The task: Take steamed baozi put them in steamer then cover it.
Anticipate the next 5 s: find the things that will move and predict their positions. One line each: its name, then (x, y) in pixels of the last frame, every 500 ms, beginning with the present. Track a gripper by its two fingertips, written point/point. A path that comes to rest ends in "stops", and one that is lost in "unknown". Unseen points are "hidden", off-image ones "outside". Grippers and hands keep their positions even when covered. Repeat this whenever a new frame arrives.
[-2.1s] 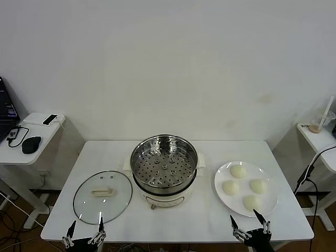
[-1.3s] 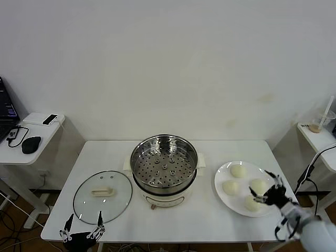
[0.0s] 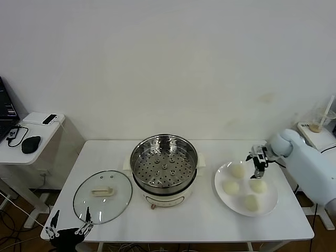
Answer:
white baozi: (238, 171) (238, 171) (238, 171) (238, 171) (224, 153) (205, 131) (181, 133) (168, 143) (164, 146) (161, 150) (161, 150)
robot's left gripper: (62, 211)/(89, 208) (60, 211)/(88, 208) (61, 211)/(89, 208) (61, 210)/(88, 207) (61, 209)/(89, 206) (61, 207)/(89, 204) (56, 207)/(84, 203) (51, 207)/(80, 203) (50, 205)/(79, 201) (50, 203)/(79, 199) (53, 196)/(83, 194)
robot's right gripper: (245, 160)/(248, 177) (239, 162)/(243, 178) (239, 165)/(242, 179) (240, 166)/(243, 177) (237, 144)/(240, 156) (202, 115)/(207, 128) (168, 133)/(177, 144) (160, 144)/(171, 152) (156, 144)/(169, 151) (157, 135)/(172, 146) (199, 129)/(210, 146)

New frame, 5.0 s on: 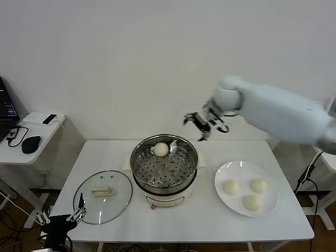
white baozi: (230, 187) (230, 187) (230, 187) (230, 187) (230, 187) (231, 186) (231, 166) (200, 145) (163, 148) (149, 157) (146, 161)
robot's left gripper: (53, 196)/(83, 194) (61, 195)/(90, 193) (64, 193)/(93, 192) (63, 194)/(92, 193) (62, 194)/(90, 193) (62, 194)/(90, 194) (63, 193)/(91, 192) (64, 189)/(92, 188) (57, 189)/(86, 187) stops
robot's right gripper: (199, 129)/(210, 146) (230, 159)/(236, 179) (237, 175)/(241, 194) (232, 178)/(234, 196) (229, 179)/(231, 195) (232, 181)/(234, 192) (231, 157)/(232, 168) (193, 132)/(194, 144) (156, 145)/(155, 157) (146, 155)/(145, 167) (148, 151)/(147, 169)

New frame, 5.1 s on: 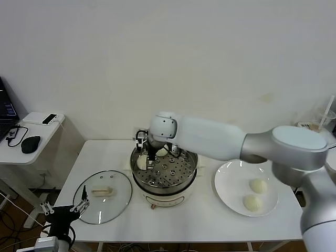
white baozi: (252, 203) (252, 203) (252, 203) (252, 203) (252, 203) (252, 203) (252, 195) (244, 173) (212, 145) (180, 147) (170, 162)
robot's left gripper: (57, 188)/(86, 186) (62, 187)/(90, 186) (68, 189)/(95, 189) (71, 193)/(98, 193) (69, 195)/(96, 195) (69, 195)/(96, 194) (69, 195)/(96, 194) (69, 191)/(96, 191) (67, 190)/(94, 189) (60, 191)/(88, 189) (56, 190)/(85, 188)
robot's right gripper: (151, 148)/(151, 167) (192, 140)/(196, 160) (238, 167)/(243, 187) (255, 188)/(260, 208) (252, 191)/(257, 211) (252, 195)/(256, 211) (253, 193)/(256, 206) (246, 164)/(248, 177) (207, 130)/(210, 144) (167, 148)/(175, 161) (154, 169)/(165, 178)

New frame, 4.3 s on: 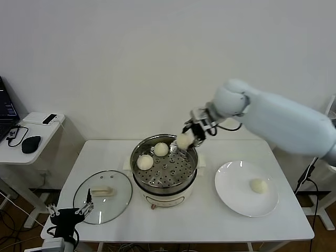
white baozi: (184, 141) (174, 156) (163, 171) (159, 177) stops
robot's left gripper: (63, 191)/(91, 190) (57, 190)/(85, 189) (56, 190)/(84, 188) (56, 189)/(84, 187) (61, 187)/(88, 185) (67, 185)/(93, 185) (67, 187)/(93, 187) stops
robot's right gripper: (179, 137)/(185, 151) (159, 162)/(169, 173) (155, 174)/(167, 182) (153, 160)/(170, 173) (187, 138)/(199, 156) (245, 158)/(251, 177) (268, 174)/(272, 193) (265, 176)/(269, 193) (260, 176)/(263, 193) (259, 180)/(262, 193) (261, 178)/(263, 190)

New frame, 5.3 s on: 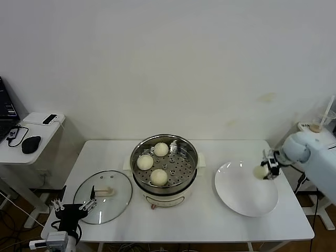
white baozi: (261, 172) (223, 150) (191, 143) (177, 156) (174, 161) stops
robot's left gripper: (68, 187)/(94, 187) (67, 185)/(94, 186) (63, 186)/(90, 186) (63, 185)/(90, 185) (63, 185)/(90, 185) (65, 184)/(91, 184) (69, 183)/(95, 183) (67, 185)/(93, 189) (84, 188)/(96, 200) (92, 188)/(96, 201) (96, 180)/(99, 192)
robot's right gripper: (261, 165)/(263, 177) (227, 131)/(229, 145) (189, 138)/(191, 151) (178, 151)/(178, 164) (177, 151)/(177, 167) (179, 139)/(178, 158) (185, 120)/(174, 138) (227, 124)/(206, 133) (275, 161)/(251, 163) (283, 178)/(258, 179) (279, 185)/(254, 186)

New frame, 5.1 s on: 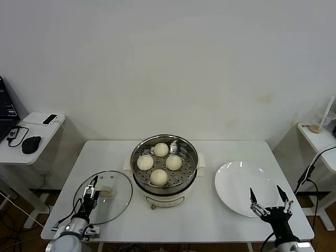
glass lid with cream handle: (103, 197) (102, 194) (101, 193) (93, 183) (84, 172) (84, 162) (111, 157) (136, 155) (158, 157) (164, 161) (164, 162)
robot's left gripper: (97, 178)/(100, 190) (98, 174)/(100, 184) (99, 178)/(100, 181) (93, 174)/(93, 175) (78, 160)/(78, 161) (77, 143)/(78, 144) (106, 139)/(107, 140) (132, 136)/(132, 137) (155, 138)/(156, 139) (163, 141)/(163, 142) (163, 143)/(163, 144)
robot's right gripper: (278, 186)/(253, 187) (273, 187)/(248, 189) (269, 188)/(245, 191) (264, 189)/(240, 193) (260, 191)/(236, 195) (258, 191)/(235, 196) (254, 192)/(231, 198) (248, 194)/(227, 201) (246, 198)/(225, 205) stops

